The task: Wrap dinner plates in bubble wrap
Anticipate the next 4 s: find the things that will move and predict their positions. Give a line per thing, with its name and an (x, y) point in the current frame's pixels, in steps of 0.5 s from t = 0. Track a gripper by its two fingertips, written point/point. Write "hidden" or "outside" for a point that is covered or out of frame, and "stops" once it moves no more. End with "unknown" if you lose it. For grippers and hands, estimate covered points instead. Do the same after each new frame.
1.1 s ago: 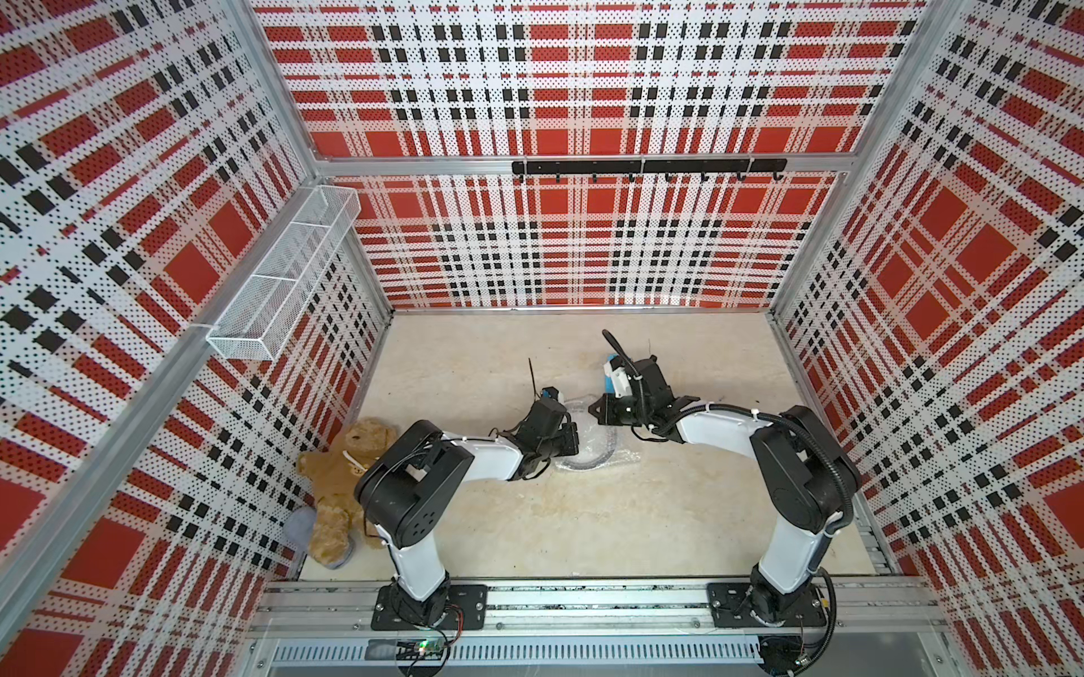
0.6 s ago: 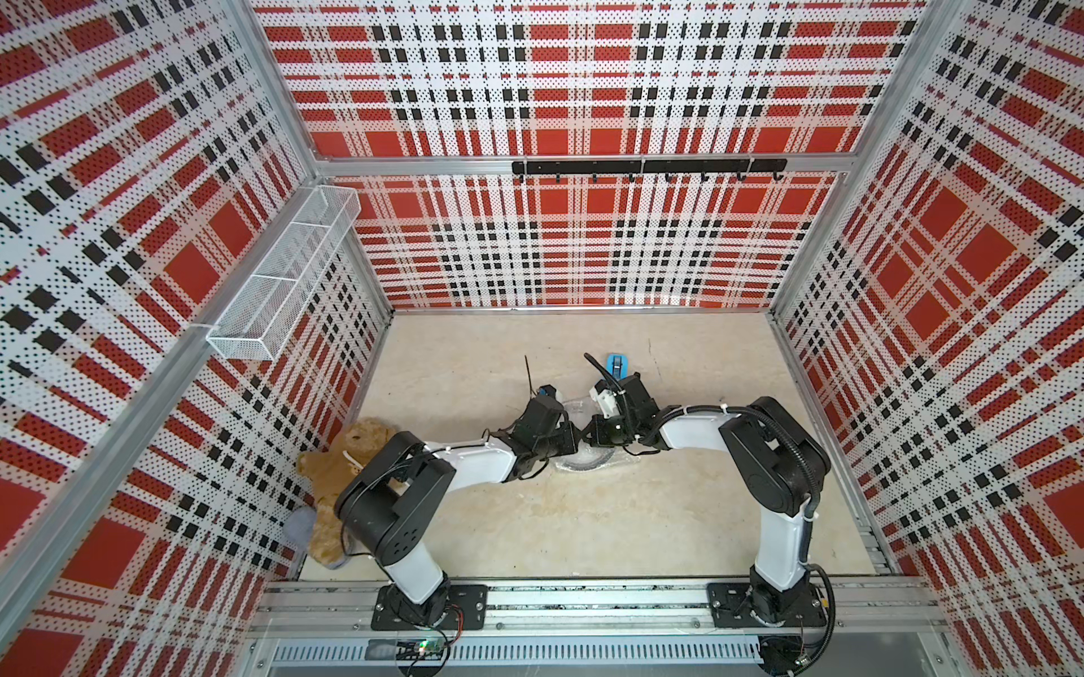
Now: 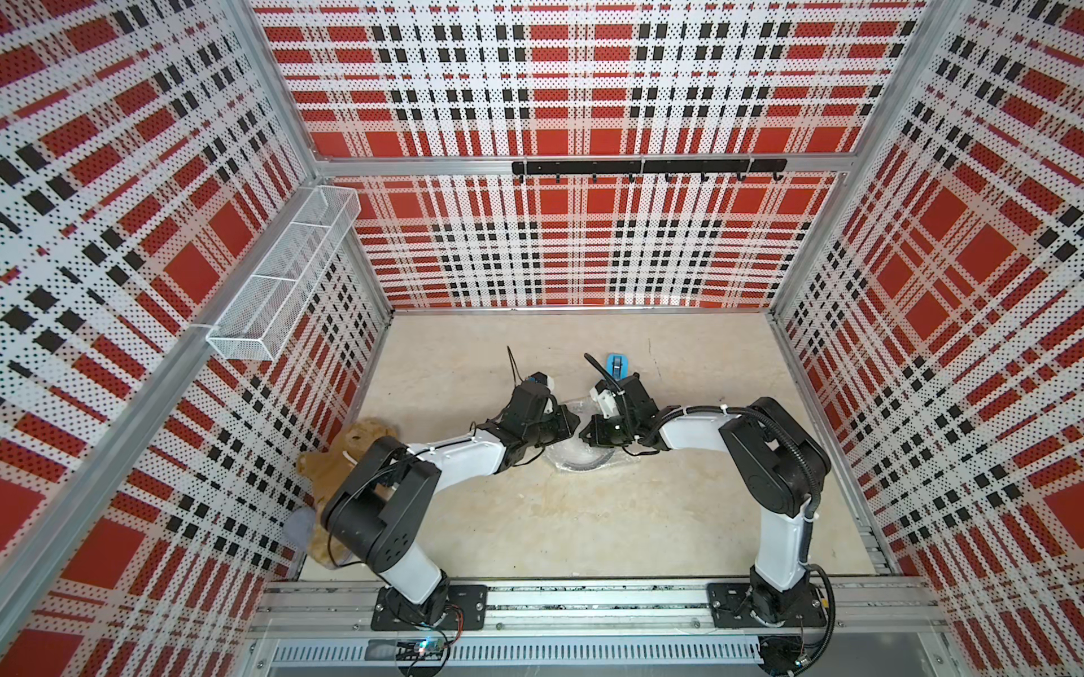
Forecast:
robot's left gripper: (576, 421)/(580, 419) (577, 435)/(578, 435) (576, 431)/(576, 431) (576, 431)/(577, 430) (577, 430)/(577, 430) (578, 413)/(586, 410) (498, 382)/(533, 367) (383, 422)/(422, 398) (412, 403)/(454, 393)
robot's right gripper: (582, 437)/(583, 437) (582, 436)/(583, 437) (587, 429)/(588, 429) (595, 445)/(596, 445) (592, 449)/(593, 449) (622, 397)/(632, 398) (744, 405)/(788, 423) (711, 398)/(751, 400) (712, 394)/(754, 396)

